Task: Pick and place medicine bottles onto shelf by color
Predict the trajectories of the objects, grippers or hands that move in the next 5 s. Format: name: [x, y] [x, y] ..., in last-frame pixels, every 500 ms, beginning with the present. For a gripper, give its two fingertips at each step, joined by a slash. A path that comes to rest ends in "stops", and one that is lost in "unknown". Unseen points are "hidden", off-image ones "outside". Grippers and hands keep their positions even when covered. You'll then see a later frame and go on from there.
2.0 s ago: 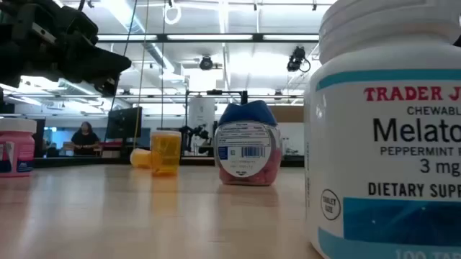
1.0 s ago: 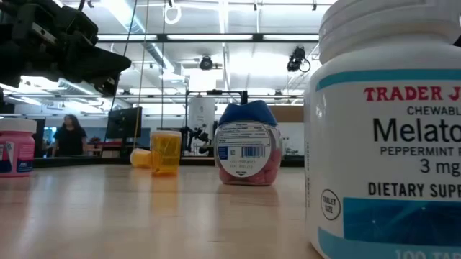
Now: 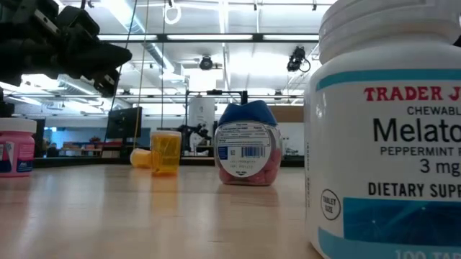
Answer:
robot's left gripper: [132, 58]/[130, 56] [147, 21]/[145, 16] [168, 28]/[168, 17] [169, 33]/[169, 23] [169, 34]/[169, 24] stops
robot's right gripper: outside outside [328, 22]/[327, 23] [307, 44]/[301, 64] [332, 93]/[330, 107] [339, 115]/[336, 124] [333, 115]/[332, 122] [330, 115]/[330, 120] [333, 116]/[332, 121] [334, 117]/[333, 122] [314, 86]/[314, 93]

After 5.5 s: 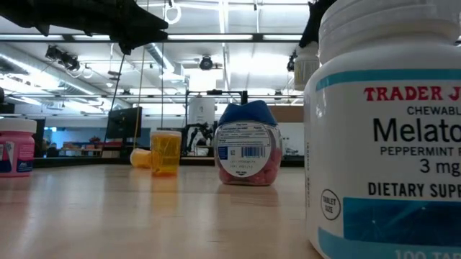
robot's left gripper: [168, 36]/[169, 27] [168, 36]/[169, 26] [168, 37]/[169, 27] [168, 41]/[168, 30] [168, 41]/[168, 31] [167, 43]/[168, 33] [167, 46]/[167, 36] stops
robot's right gripper: [304, 43]/[312, 48] [339, 57]/[351, 59] [347, 68]/[360, 69] [352, 82]/[367, 81] [352, 78]/[368, 78] [350, 78]/[369, 78] [350, 65]/[369, 67] [337, 70]/[354, 74] [344, 82]/[360, 82] stops

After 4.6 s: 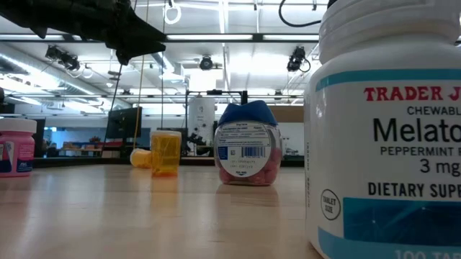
robot's left gripper: [166, 49]/[166, 39] [166, 49]/[166, 39] [166, 50]/[166, 40] [165, 52]/[166, 42] [165, 52]/[166, 42] [165, 52]/[166, 42] [165, 51]/[166, 42] [165, 52]/[166, 42] [165, 54]/[165, 44] [163, 60]/[163, 51] [163, 59]/[163, 50]
robot's right gripper: [345, 83]/[362, 82] [346, 82]/[364, 80] [345, 87]/[364, 86] [344, 97]/[362, 95] [344, 97]/[363, 94] [346, 97]/[364, 94] [340, 94]/[359, 93] [341, 104]/[359, 100] [335, 104]/[353, 102] [322, 83]/[337, 89] [343, 56]/[349, 71]

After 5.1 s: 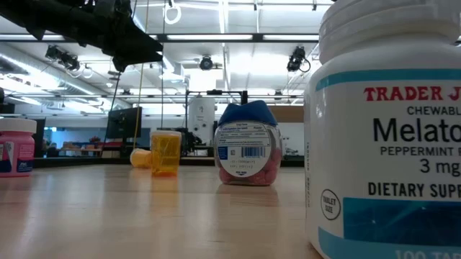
robot's left gripper: [163, 59]/[164, 50] [163, 60]/[163, 50] [162, 62]/[163, 52] [162, 56]/[161, 45] [163, 53]/[162, 40] [161, 58]/[160, 45] [164, 46]/[162, 32] [162, 49]/[158, 33] [161, 47]/[157, 31] [163, 38]/[159, 21] [164, 31]/[160, 13]
robot's right gripper: [358, 59]/[363, 74] [418, 69]/[414, 86] [458, 73]/[448, 91] [459, 102]/[443, 110] [443, 99]/[430, 109] [450, 98]/[436, 110] outside/[455, 124] [457, 130]/[437, 128] [450, 130]/[433, 129] [449, 130]/[436, 129] outside/[448, 144]

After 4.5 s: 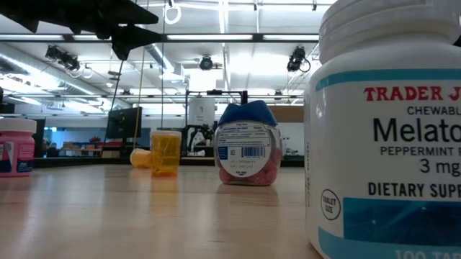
robot's right gripper: [449, 130]/[436, 129] outside/[448, 144] outside/[447, 144] [452, 149]/[442, 143] [451, 148]/[442, 143] [417, 117]/[412, 118] [358, 77]/[363, 79] [316, 50]/[327, 53] [334, 59]/[348, 59] [329, 66]/[343, 66] [327, 79]/[340, 79]

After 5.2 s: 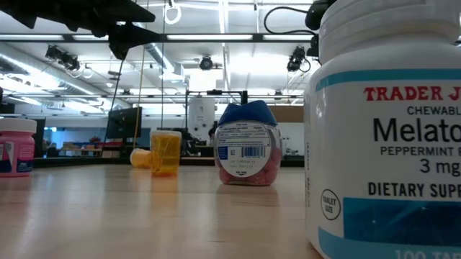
robot's left gripper: [161, 38]/[156, 20] [159, 43]/[154, 26] [159, 44]/[154, 27] [158, 47]/[153, 29] [158, 47]/[153, 30] [155, 53]/[150, 34] [155, 70]/[150, 54] [155, 74]/[151, 58] stops
robot's right gripper: [328, 81]/[341, 81] [324, 97]/[335, 96] [326, 98]/[338, 97] [318, 82]/[334, 82] [291, 46]/[304, 54] [261, 10]/[273, 33] [244, 71]/[256, 84] [238, 81]/[253, 91] [234, 106]/[249, 110] [241, 116]/[253, 118] [238, 123]/[250, 123]

